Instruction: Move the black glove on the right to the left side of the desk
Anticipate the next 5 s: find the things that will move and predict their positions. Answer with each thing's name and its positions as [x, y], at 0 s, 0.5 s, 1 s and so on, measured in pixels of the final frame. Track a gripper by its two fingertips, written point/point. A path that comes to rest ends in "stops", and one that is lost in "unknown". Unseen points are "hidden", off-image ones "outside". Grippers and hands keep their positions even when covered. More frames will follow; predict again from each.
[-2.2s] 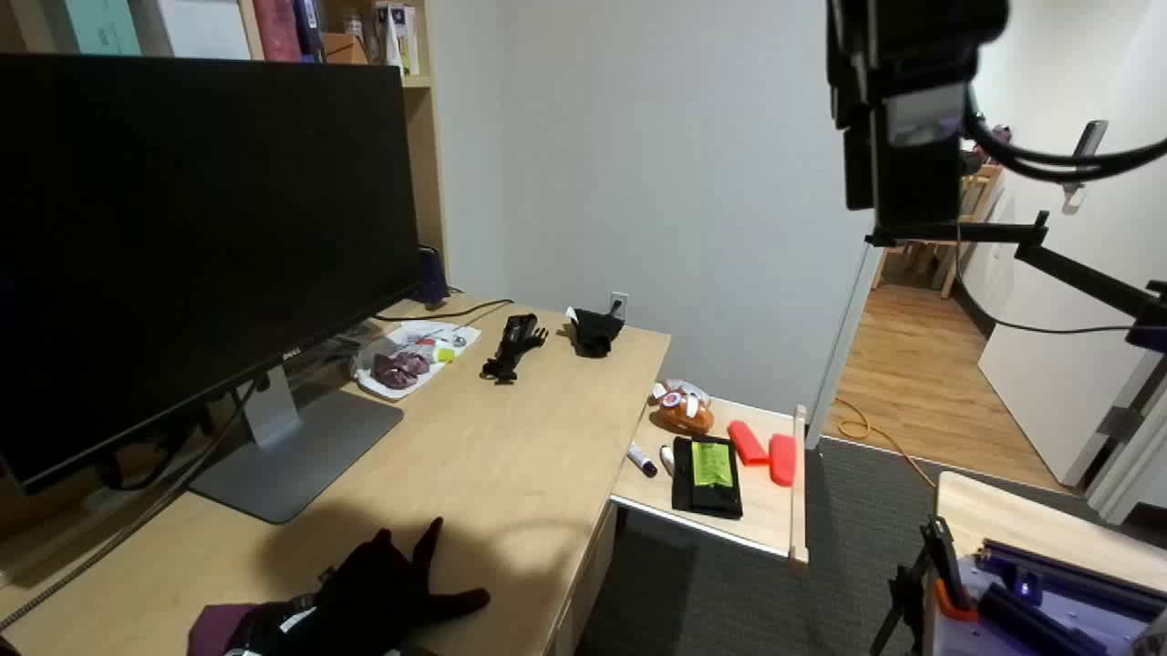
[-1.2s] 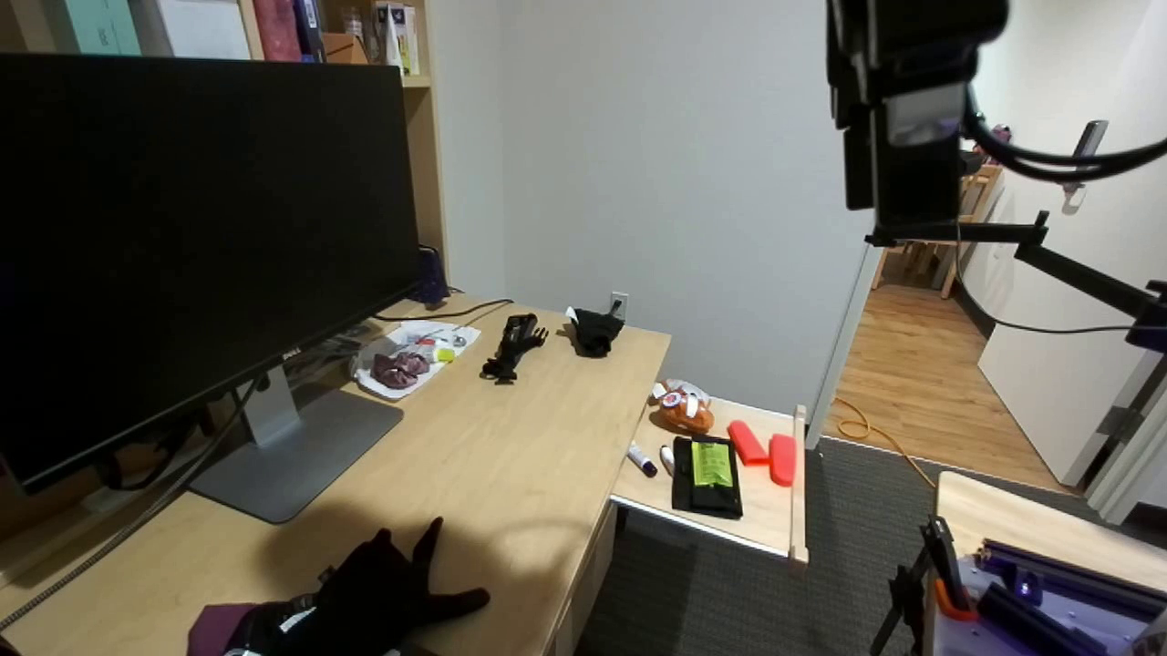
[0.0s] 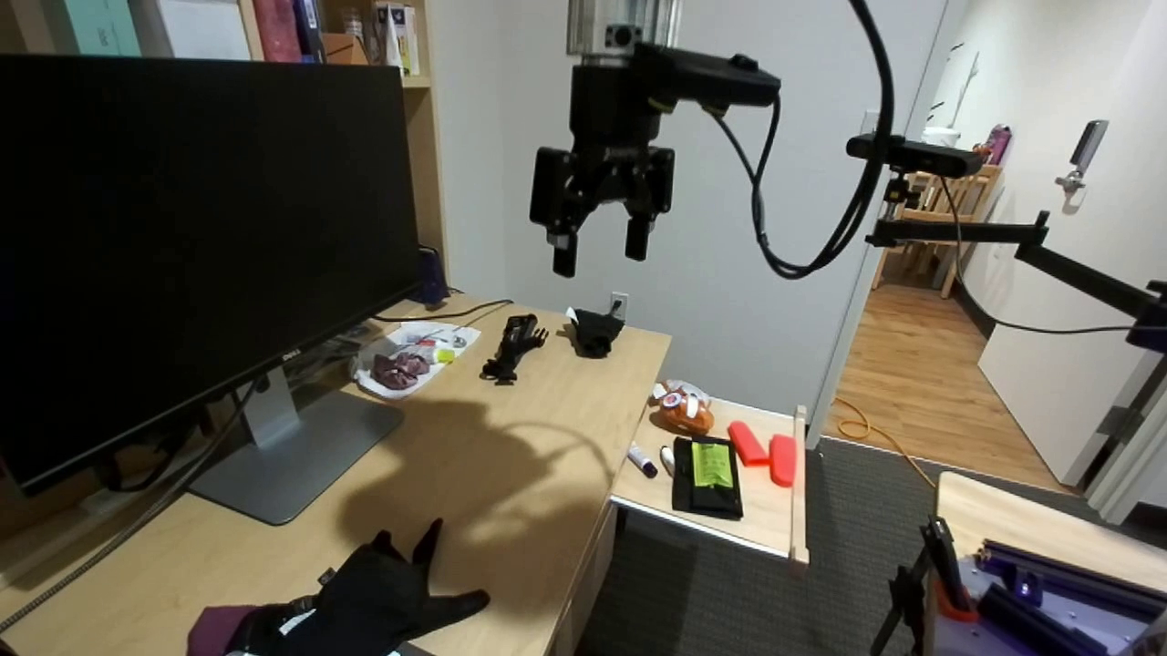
gripper: [634, 258]/[568, 273] [631, 248]/[564, 262] [631, 250]/[564, 265] [595, 268]/[533, 287] [556, 279]/[500, 297] [557, 291]/[508, 311] [558, 291]/[509, 310] [556, 293]/[507, 312] [550, 300]/[497, 308] [560, 303]/[512, 304] [584, 319]/[542, 311]

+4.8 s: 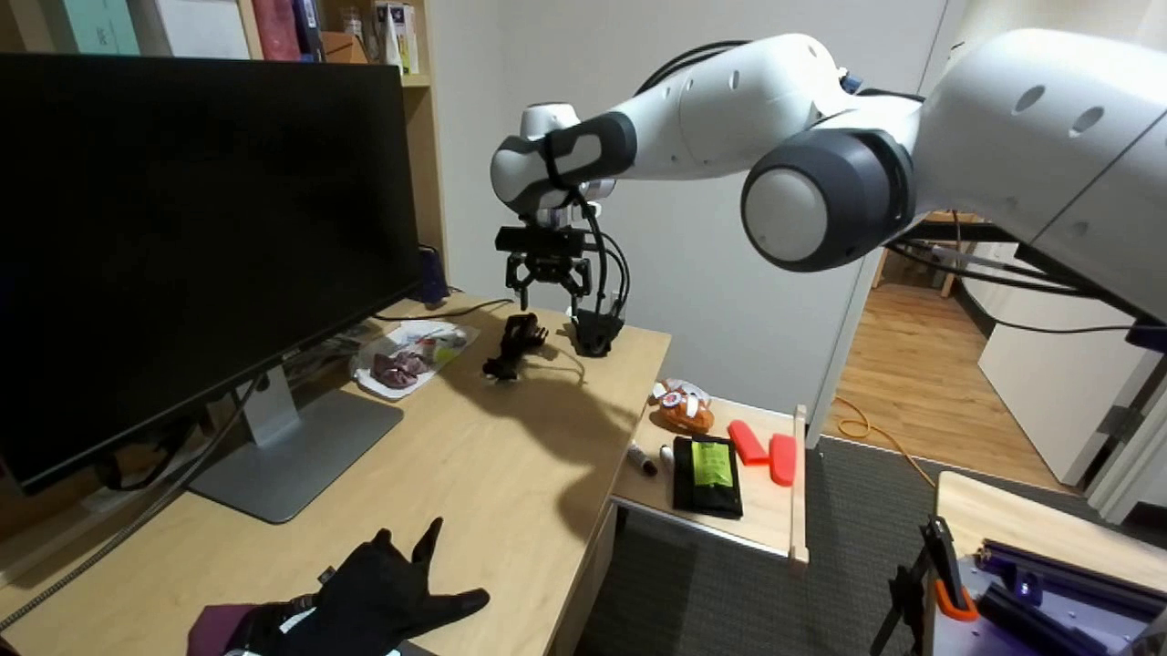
folded black glove: [594, 332] [594, 332] [594, 332] [594, 332] [594, 332] [598, 331] [616, 329] [631, 328] [632, 328] [628, 330] [596, 333]
gripper: [574, 314]/[529, 309] [605, 319]/[565, 309] [606, 319]/[567, 309] [616, 320]/[577, 311] [620, 340]/[582, 330] [617, 346]/[582, 337] [627, 347]/[610, 343] [639, 356]/[638, 355] [648, 358]/[644, 358] [644, 358]/[641, 358] [604, 337]/[601, 337]

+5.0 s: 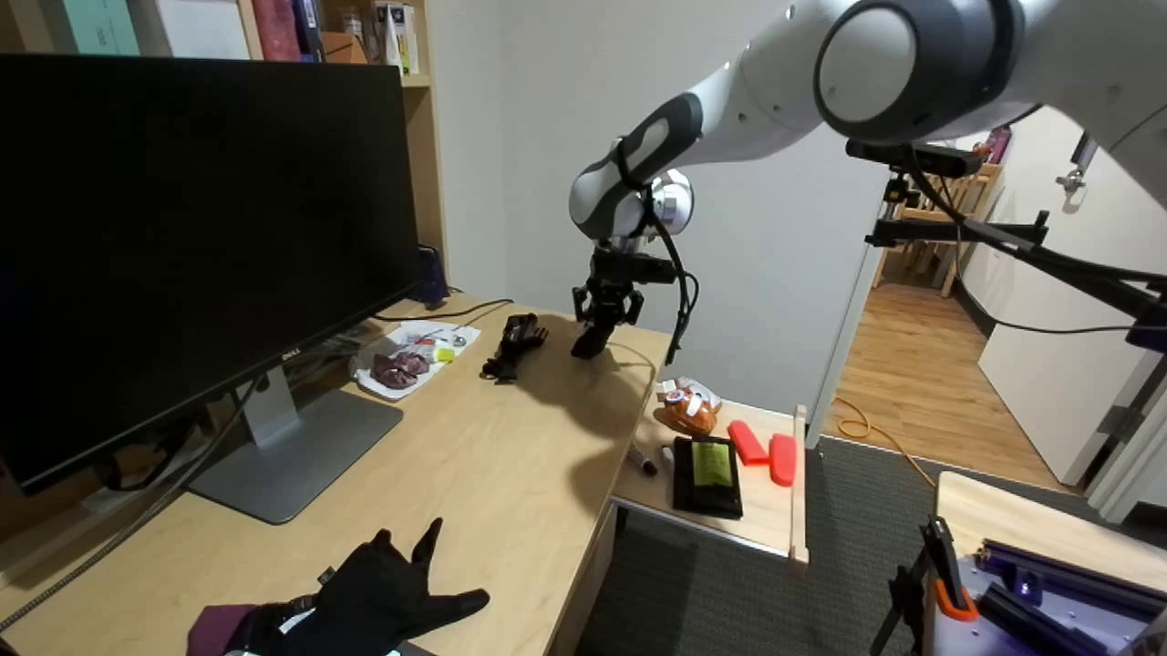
folded black glove: [596, 333] [571, 335] [582, 349] [573, 368] [521, 397] [464, 411] [397, 399] [366, 397] [375, 409] [399, 409] [434, 414]
gripper: [604, 337]/[601, 337] [576, 322]/[572, 322] [594, 342]/[590, 343] [603, 346]/[599, 346] [566, 372]/[562, 374] [472, 403]/[467, 404] [403, 396]/[398, 396] [352, 361]/[347, 360] [371, 394]/[366, 392] [410, 409]/[380, 403] [471, 426]/[419, 422]

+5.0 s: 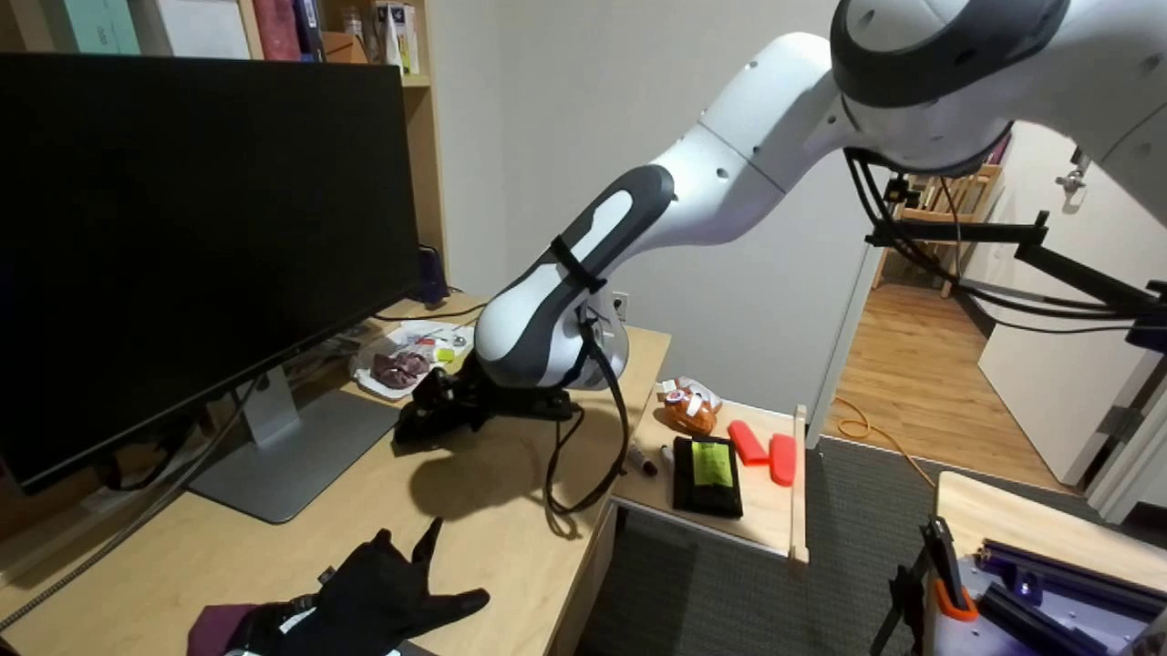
folded black glove: [434, 414] [444, 419] [445, 419] [445, 419] [445, 419] [445, 419] [445, 419] [445, 419] [439, 420] [428, 421] [404, 424]
gripper: [471, 426]/[419, 422] [541, 399]/[486, 406] [600, 361]/[545, 386] [606, 361]/[551, 387] [580, 368]/[515, 379] [545, 385]/[483, 376] [497, 407]/[445, 381] [479, 424]/[430, 396] [484, 421]/[446, 399] [456, 412]/[441, 403] [425, 403]/[421, 400]

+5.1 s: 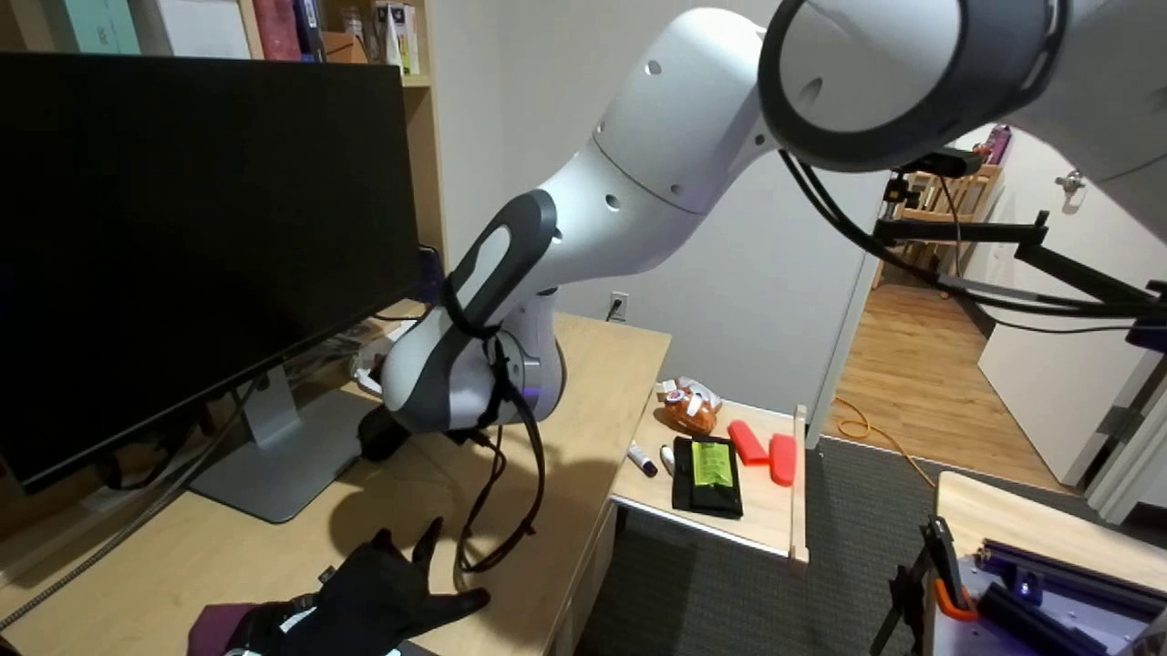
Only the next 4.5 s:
folded black glove: [396, 425] [334, 409] [331, 428] [339, 429] stops
black glove with spread fingers: [365, 601] [344, 598] [330, 600] stops
gripper: [411, 403]/[407, 400] [355, 380]/[351, 376] [362, 415]/[356, 409] [403, 443]/[376, 417] [463, 408]/[413, 377] [548, 363]/[487, 348] [620, 295]/[557, 295] [652, 283]/[596, 289] [642, 259]/[585, 262] [669, 262]/[626, 285]

